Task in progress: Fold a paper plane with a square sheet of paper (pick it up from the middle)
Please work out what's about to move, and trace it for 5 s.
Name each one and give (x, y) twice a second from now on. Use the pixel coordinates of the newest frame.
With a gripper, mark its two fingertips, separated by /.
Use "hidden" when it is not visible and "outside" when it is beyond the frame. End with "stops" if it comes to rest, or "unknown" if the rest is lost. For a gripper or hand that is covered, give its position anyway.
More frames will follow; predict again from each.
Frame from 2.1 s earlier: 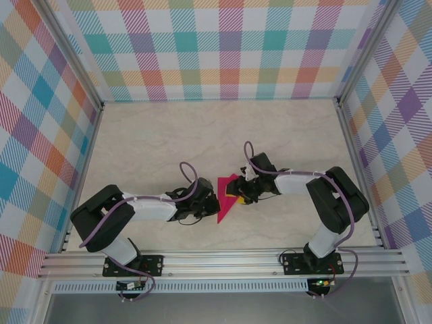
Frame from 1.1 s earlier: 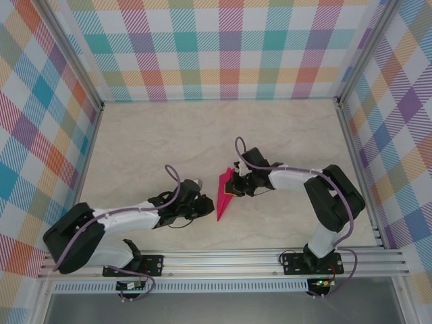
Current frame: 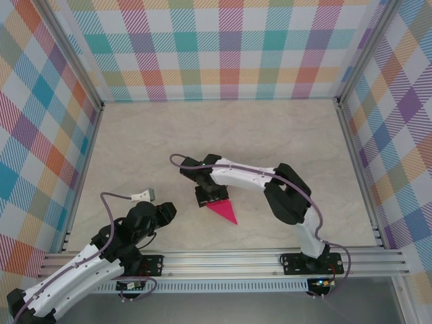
robot's left gripper: (167, 209)/(173, 206) (176, 212)/(183, 209) (180, 211)/(187, 208) (187, 207)/(195, 204) (189, 204)/(196, 200) (186, 208)/(194, 205) (193, 209)/(201, 205) (200, 204)/(209, 200) (204, 204)/(212, 199) (213, 199)/(219, 196) (214, 198)/(215, 197)
robot's right gripper: (207, 203)/(221, 199) (224, 194)/(235, 195) (219, 195)/(224, 196) (221, 192)/(225, 194) (224, 190)/(226, 191) (212, 207)/(214, 207) (220, 206)/(222, 207) (222, 206)/(225, 207) stops

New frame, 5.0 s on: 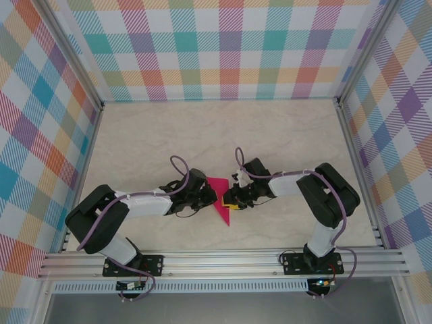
robot's left gripper: (214, 198)/(215, 197) (216, 195)/(216, 195) (217, 194)/(217, 194) (217, 195)/(217, 194) (216, 194)/(217, 194) (217, 194)/(218, 194) (217, 195)/(218, 195) (217, 196)/(218, 195) (216, 196)/(218, 195) (206, 190)/(217, 184) (197, 191)/(208, 185)
robot's right gripper: (223, 204)/(226, 206) (228, 198)/(233, 198) (222, 218)/(229, 211) (219, 214)/(226, 206) (219, 212)/(225, 204) (218, 209)/(224, 201) (217, 206)/(223, 200) (219, 206)/(225, 200) (221, 205)/(223, 202) (222, 202)/(222, 202) (228, 203)/(228, 203)

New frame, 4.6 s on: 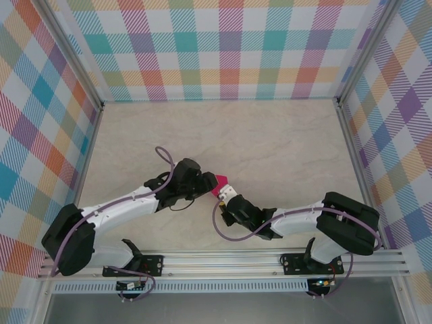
robot's left gripper: (203, 188)/(215, 182) (196, 192)/(208, 186) (203, 192)/(214, 186) (214, 190)/(226, 180) (218, 188)/(224, 184) (220, 188)/(220, 188) (220, 187)/(220, 187) (220, 188)/(220, 187) (220, 188)/(220, 187) (205, 184)/(216, 179) (192, 192)/(202, 187)
robot's right gripper: (223, 203)/(223, 203) (229, 202)/(229, 202) (233, 199)/(234, 199) (232, 201)/(233, 201) (230, 204)/(232, 203) (230, 209)/(234, 206) (235, 212)/(240, 208) (234, 209)/(238, 206) (237, 208)/(238, 208) (233, 212)/(233, 212) (225, 207)/(225, 207)

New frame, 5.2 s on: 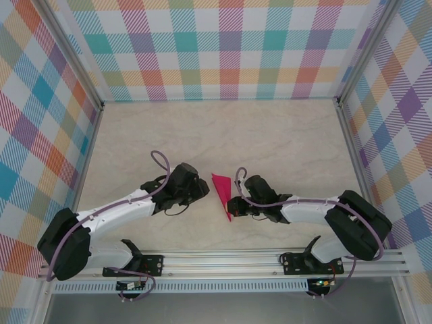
robot's left gripper: (197, 194)/(206, 189) (215, 192)/(222, 188) (225, 192)/(232, 189) (227, 191)/(234, 188) (225, 192)/(231, 189) (226, 191)/(232, 188) (224, 187)/(233, 184) (224, 188)/(233, 185) (226, 192)/(234, 190) stops
robot's right gripper: (226, 207)/(226, 207) (230, 208)/(230, 208) (232, 208)/(232, 208) (234, 209)/(235, 210) (233, 207)/(236, 209) (234, 209)/(235, 209) (229, 206)/(229, 206) (230, 208)/(230, 208) (229, 208)/(229, 208) (231, 206)/(234, 208) (233, 208)/(234, 208)

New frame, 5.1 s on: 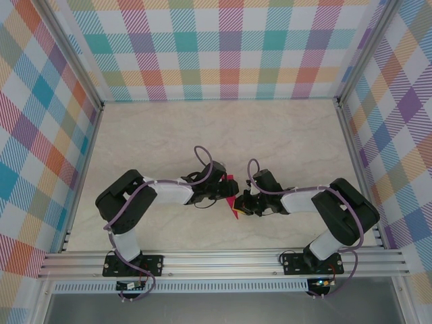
robot's right gripper: (234, 208)/(234, 208) (235, 207)/(237, 208) (236, 203)/(236, 203) (237, 209)/(237, 209) (239, 212)/(239, 212) (243, 219)/(243, 219) (236, 205)/(236, 205) (239, 215)/(239, 215) (242, 214)/(242, 214) (237, 206)/(237, 206) (236, 208)/(236, 208)

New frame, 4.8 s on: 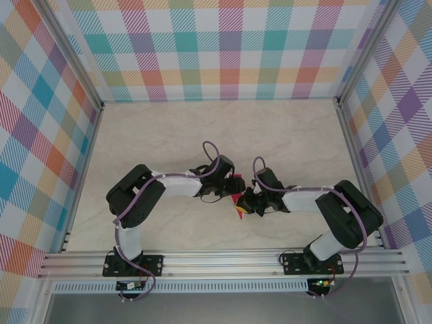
pink folded paper: (236, 191) (234, 191) (231, 192) (231, 193) (231, 193) (230, 194) (231, 197) (231, 200) stops
robot's left gripper: (234, 191)/(243, 189) (227, 184)/(237, 182) (227, 193)/(231, 192) (227, 192)/(229, 192) (223, 184)/(226, 183) (213, 177)/(216, 176) (209, 167)/(214, 166) (226, 198)/(230, 197) stops
robot's right gripper: (236, 207)/(236, 207) (236, 209)/(236, 209) (235, 210)/(235, 210) (235, 210)/(235, 210) (235, 211)/(235, 211) (236, 211)/(236, 211) (238, 218)/(238, 218) (234, 219)/(234, 219) (234, 218)/(234, 218) (233, 224)/(233, 224) (241, 230)/(241, 230)

